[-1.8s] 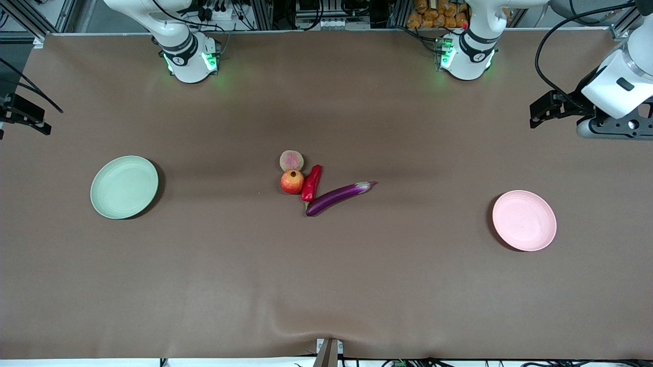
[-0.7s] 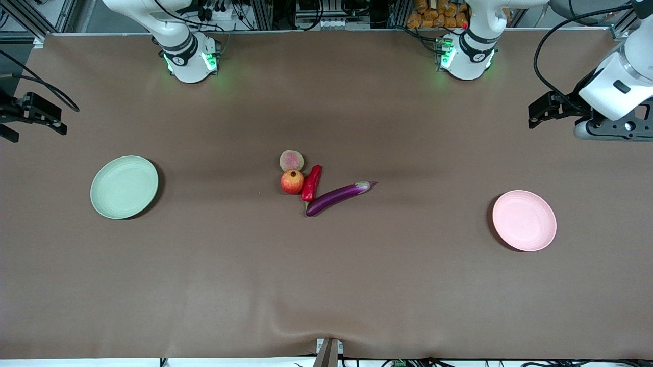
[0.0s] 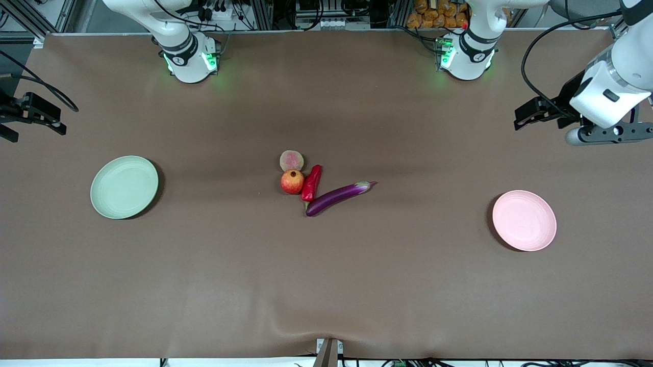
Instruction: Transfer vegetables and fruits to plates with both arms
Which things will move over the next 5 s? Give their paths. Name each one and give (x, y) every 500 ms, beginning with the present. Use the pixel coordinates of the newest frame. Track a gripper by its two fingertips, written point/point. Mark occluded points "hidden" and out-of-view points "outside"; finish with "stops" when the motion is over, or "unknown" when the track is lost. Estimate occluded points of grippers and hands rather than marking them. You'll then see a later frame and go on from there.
purple eggplant: (339, 198) (339, 198) (339, 198) (339, 198) (339, 198) (339, 198) (339, 198) (341, 205) (360, 227) (416, 243) (449, 231)
robot's left gripper: (516, 127)/(556, 125) (476, 152)/(509, 141) (396, 173)/(425, 156) (352, 191)/(371, 169) (334, 206)/(341, 181) (337, 208)/(339, 183) (336, 206)/(339, 181) (338, 202)/(339, 191) (360, 232)/(360, 222) (443, 255)/(440, 242) (452, 238)/(454, 226)
robot's right gripper: (19, 138)/(64, 131) (19, 138)/(64, 131) (20, 138)/(64, 131) (20, 138)/(64, 131) (20, 138)/(64, 131) (20, 138)/(64, 131) (19, 137)/(63, 131) (7, 135)/(53, 129) (11, 138)/(56, 132) (44, 145)/(86, 137) (121, 169)/(159, 161)

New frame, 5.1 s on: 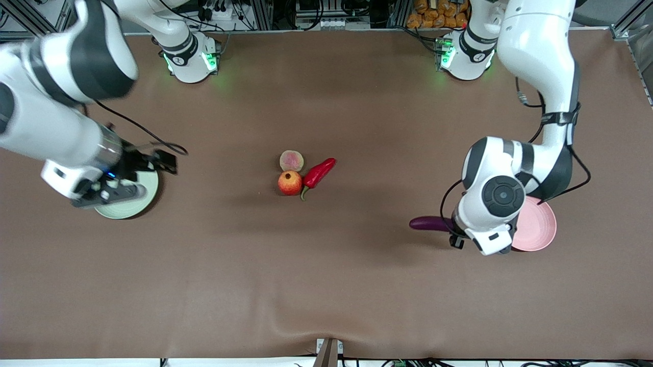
purple eggplant: (449, 224) (477, 208) (506, 203) (528, 203) stops
red pomegranate: (290, 182) (290, 182) (290, 182) (290, 182) (290, 182) (290, 182) (274, 188) (179, 199) (118, 189) (110, 183) (114, 175)
robot's left gripper: (453, 234)/(456, 222) (481, 215)/(487, 206) (507, 210)/(515, 202) (535, 213)/(542, 205) (534, 210)/(541, 202) (531, 208)/(538, 201) (525, 215)/(541, 195) (523, 218)/(540, 197) (527, 207)/(549, 187) (491, 196)/(520, 181) (393, 173)/(421, 159)
robot's right gripper: (137, 177)/(173, 170) (229, 183)/(260, 186) (262, 188)/(290, 192) (268, 185)/(295, 190) (274, 180)/(300, 186) (278, 182)/(299, 187) (260, 187)/(281, 195) (164, 201)/(187, 204) (101, 192)/(122, 191) (96, 188)/(115, 185) (95, 188)/(117, 184)

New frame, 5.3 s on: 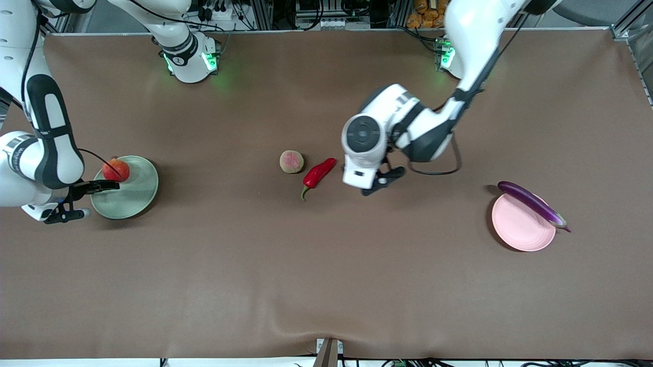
red chili pepper: (318, 174) (318, 174) (318, 174) (318, 174) (318, 174) (318, 176) (323, 191) (378, 197) (440, 203) (494, 206) (510, 211)
robot's left gripper: (354, 171)/(379, 156) (313, 171)/(335, 155) (305, 178)/(316, 155) (313, 182)/(312, 158) (322, 186)/(317, 163) (322, 183)/(319, 168) (327, 196)/(326, 188) (362, 209)/(364, 199) (435, 216)/(439, 207) (492, 212)/(498, 205) (502, 220)/(508, 213)
robot's right gripper: (91, 190)/(116, 186) (110, 194)/(136, 193) (146, 191)/(173, 197) (161, 189)/(188, 197) (164, 189)/(191, 197) (164, 189)/(191, 197) (165, 189)/(192, 197) (207, 176)/(233, 187) (258, 163)/(283, 174) (273, 161)/(296, 173) (280, 155)/(303, 167)

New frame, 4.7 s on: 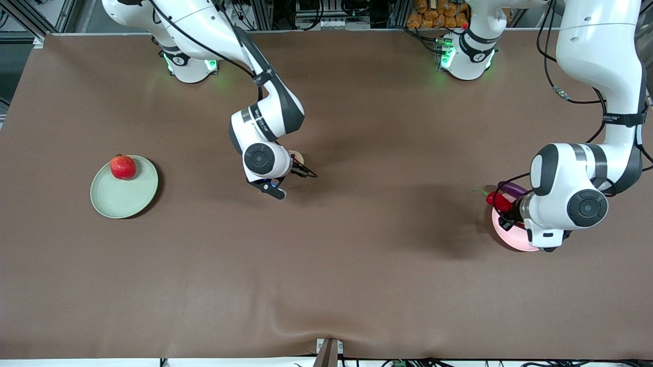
red chili pepper: (507, 207) (513, 215) (519, 218) (526, 219) stops
pale pink peach: (292, 161) hidden (254, 174) (170, 186) (125, 190) (127, 192) (133, 194) stops
robot's left gripper: (503, 215)/(509, 207) (510, 222)/(516, 215) (518, 224)/(524, 217) (526, 226)/(532, 219) (524, 231)/(538, 216) (514, 236)/(534, 216) (515, 227)/(540, 207) (529, 205)/(564, 191) (536, 174)/(576, 164) (562, 139)/(606, 135) (563, 121)/(608, 119)
robot's right gripper: (277, 157)/(300, 169) (283, 154)/(302, 165) (253, 166)/(274, 177) (165, 179)/(190, 186) (106, 187)/(132, 188) (113, 192)/(136, 192) (115, 192)/(140, 192) (109, 196)/(135, 193) (58, 202)/(92, 196) outside/(31, 177) outside/(14, 130)

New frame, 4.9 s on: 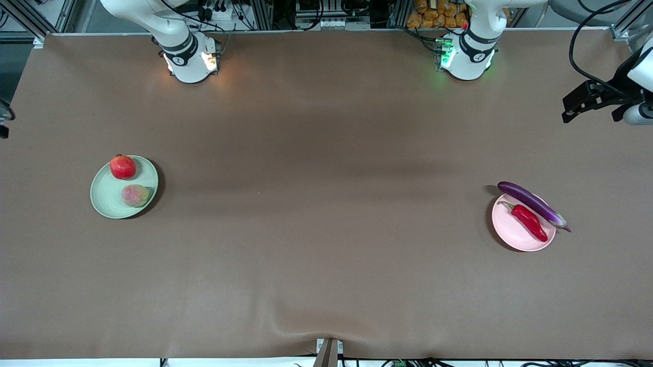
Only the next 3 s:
robot's right gripper: outside/(6, 134) outside/(19, 129) outside/(29, 130) outside/(29, 130) outside/(44, 127) (5, 116)/(48, 113) (7, 118)/(52, 115)

